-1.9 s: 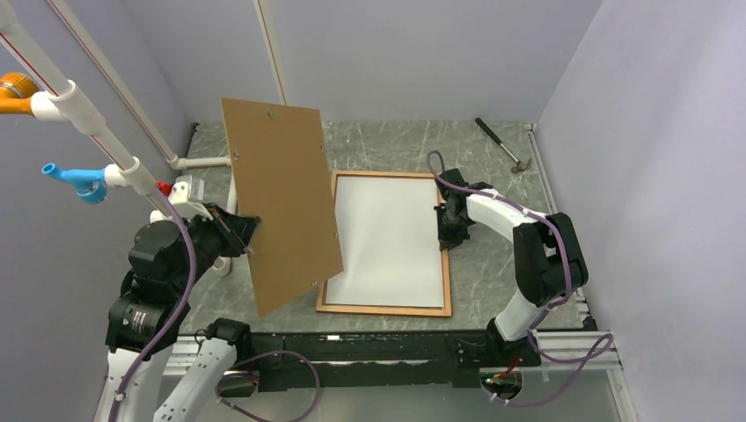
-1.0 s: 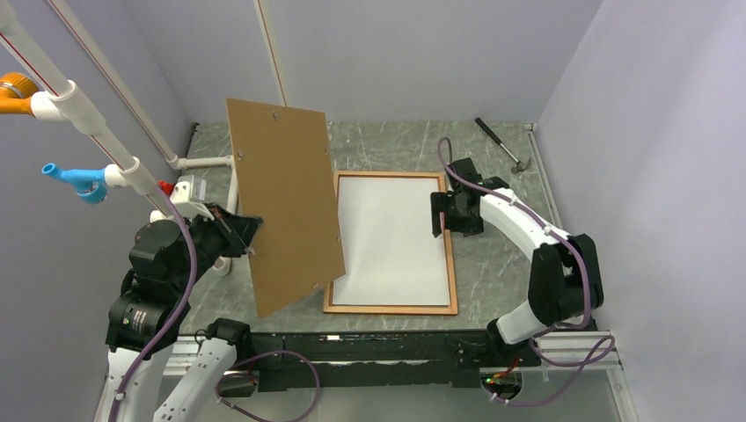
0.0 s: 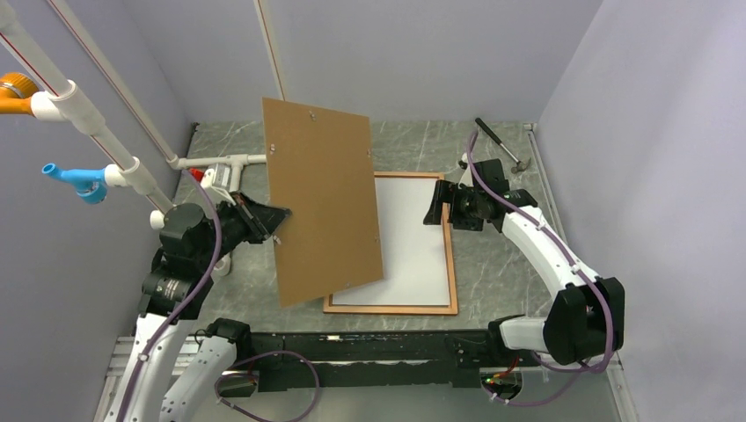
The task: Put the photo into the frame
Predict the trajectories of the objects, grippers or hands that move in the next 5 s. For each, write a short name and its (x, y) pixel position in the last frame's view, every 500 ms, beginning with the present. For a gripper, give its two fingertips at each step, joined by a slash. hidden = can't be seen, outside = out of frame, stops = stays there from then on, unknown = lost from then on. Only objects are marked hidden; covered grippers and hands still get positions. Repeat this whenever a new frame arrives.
brown backing board: (323, 200) (344, 209) (355, 218) (367, 228) (375, 232) (378, 234) (381, 233) (383, 232) (385, 229) stops
robot's left gripper: (289, 209)/(289, 209) (305, 211)/(305, 211) (314, 216)/(314, 215) (329, 221)/(329, 221) (338, 223)/(338, 223) (341, 224)/(341, 224) (344, 224)/(344, 224) (347, 221)/(347, 221) (349, 217)/(349, 217) (352, 218)/(352, 218) (354, 220)/(354, 220)
robot's right gripper: (426, 221)/(454, 226) (426, 217)/(454, 223) (429, 219)/(456, 226) (431, 222)/(458, 228) (432, 225)/(459, 232) (433, 225)/(460, 232) (434, 224)/(462, 231) (441, 225)/(469, 234) (444, 225)/(470, 236) (445, 227)/(470, 240) (444, 229)/(468, 242)

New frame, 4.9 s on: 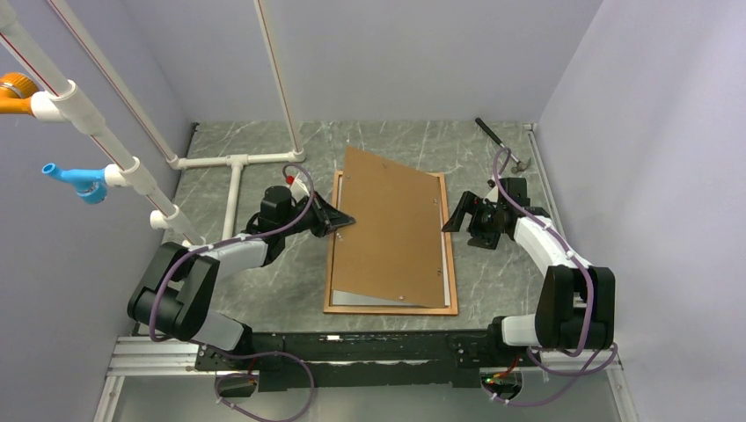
robot's left gripper: (354, 220)/(354, 220) (355, 221)/(355, 221) (356, 222)/(356, 222) (359, 223)/(359, 223) (361, 221)/(361, 221) (355, 229)/(366, 222) (350, 236)/(369, 229) (347, 237)/(372, 233) (342, 240)/(370, 239) (337, 237)/(367, 240) (336, 235)/(367, 239)
robot's right gripper: (444, 228)/(468, 241) (444, 229)/(467, 242) (437, 236)/(459, 251) (433, 236)/(453, 252) stops

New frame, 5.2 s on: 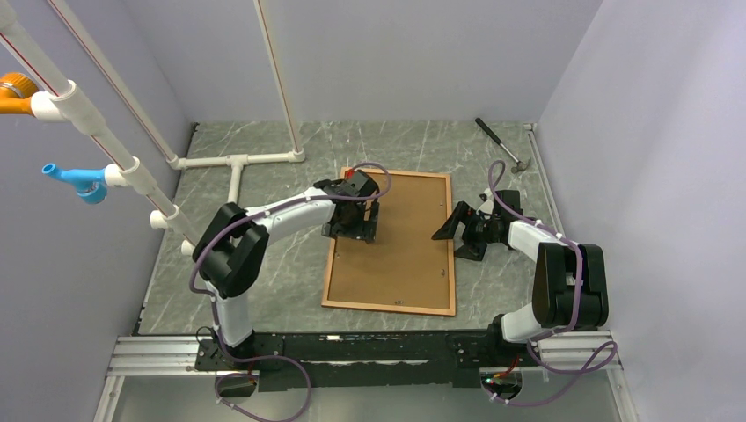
brown backing board: (393, 240) (393, 240) (389, 239) (382, 244) (377, 248) stops
wooden picture frame: (393, 240) (393, 240) (389, 239) (382, 244) (377, 248) stops
robot's left gripper: (337, 237)/(367, 241) (322, 247)/(348, 243) (327, 246)/(346, 243) (320, 256)/(339, 253) (305, 263)/(332, 258) (308, 262)/(328, 258) (310, 259)/(324, 256) (311, 256)/(322, 256) (308, 258)/(319, 259) (308, 261)/(316, 262) (309, 263)/(313, 264)
robot's right gripper: (433, 237)/(453, 253) (432, 238)/(452, 253) (424, 241)/(448, 253) (416, 246)/(442, 253) (410, 252)/(437, 259) (411, 253)/(438, 260) (411, 252)/(438, 260) (411, 253)/(438, 260) (425, 257)/(435, 259) stops

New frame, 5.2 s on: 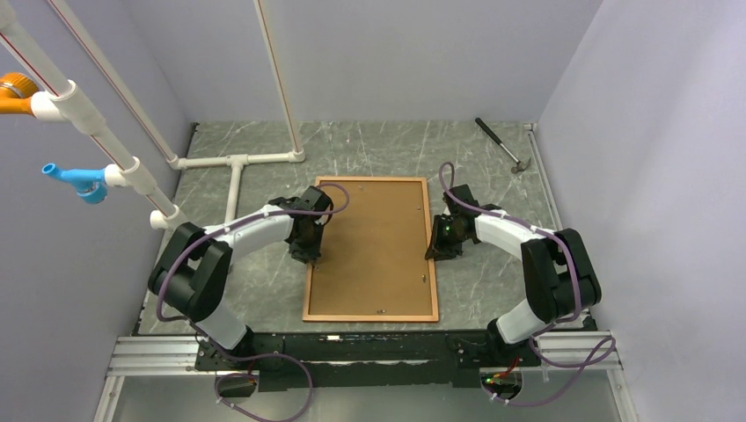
brown backing board: (372, 248) (372, 248) (372, 248) (372, 248) (371, 248) (371, 248) (371, 248) (371, 248) (371, 258) (371, 267) (371, 268)
wooden picture frame: (372, 248) (372, 248) (372, 248) (372, 248) (371, 248) (371, 248) (371, 248) (371, 248) (371, 258) (371, 267) (371, 268)
robot's left gripper: (307, 262)/(313, 263) (298, 256)/(320, 252) (300, 263)/(320, 258) (299, 266)/(320, 260) (299, 266)/(320, 260) (300, 266)/(321, 260) (300, 266)/(321, 260) (307, 265)/(325, 260) (309, 276)/(328, 273) (303, 289)/(326, 286) (296, 269)/(325, 267)
robot's right gripper: (427, 257)/(432, 258) (422, 248)/(441, 253) (422, 267)/(446, 271) (421, 274)/(439, 275) (427, 276)/(432, 277) (428, 276)/(432, 277) (410, 272)/(441, 273) (402, 264)/(431, 268) (406, 272)/(434, 276) (408, 284)/(437, 289) (413, 268)/(442, 274)

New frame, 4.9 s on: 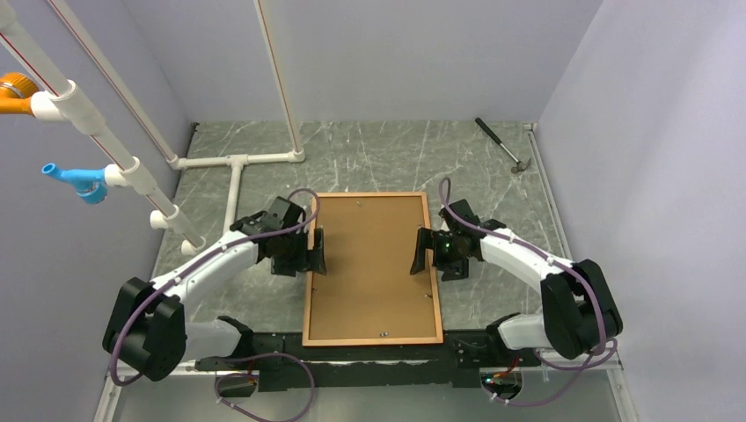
robot's left gripper: (296, 274)/(325, 272) (295, 245)/(323, 239) (296, 260)/(320, 254) (298, 261)/(320, 255) (297, 261)/(321, 255) (294, 257)/(320, 251) (300, 240)/(325, 234) (303, 227)/(325, 223) (311, 226)/(323, 225) (316, 224)/(316, 224) (308, 227)/(327, 225)
robot's right gripper: (412, 271)/(442, 278) (415, 233)/(445, 239) (415, 226)/(441, 230) (423, 224)/(428, 225) (426, 224)/(427, 224) (408, 221)/(435, 228) (406, 232)/(432, 240) stops

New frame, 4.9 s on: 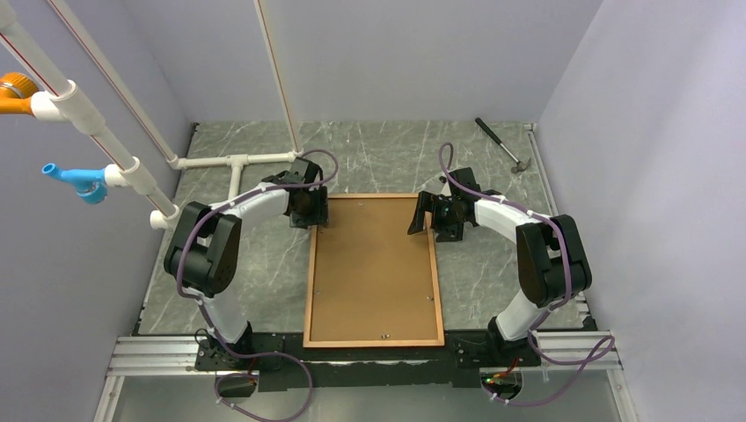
brown backing board: (373, 269) (373, 269) (373, 269) (374, 269) (374, 269) (372, 269) (362, 258) (366, 258) stops
wooden picture frame: (373, 269) (373, 269) (373, 269) (374, 269) (374, 269) (372, 269) (362, 258) (366, 258) stops
robot's left gripper: (308, 227)/(326, 225) (314, 230)/(321, 229) (317, 229)/(319, 229) (310, 233)/(336, 230) (306, 246)/(328, 242) (313, 248)/(324, 246) (336, 207)/(350, 207) (354, 214)/(384, 218) (308, 233)/(341, 232) (280, 285)/(311, 277) (297, 278)/(324, 269)
robot's right gripper: (410, 232)/(436, 239) (410, 232)/(436, 239) (410, 232)/(436, 239) (410, 232)/(437, 239) (411, 237)/(438, 243) (406, 251)/(433, 257) (393, 283)/(420, 289) (373, 307)/(400, 313) (368, 263)/(394, 268) (433, 226)/(460, 238) (431, 236)/(457, 247)

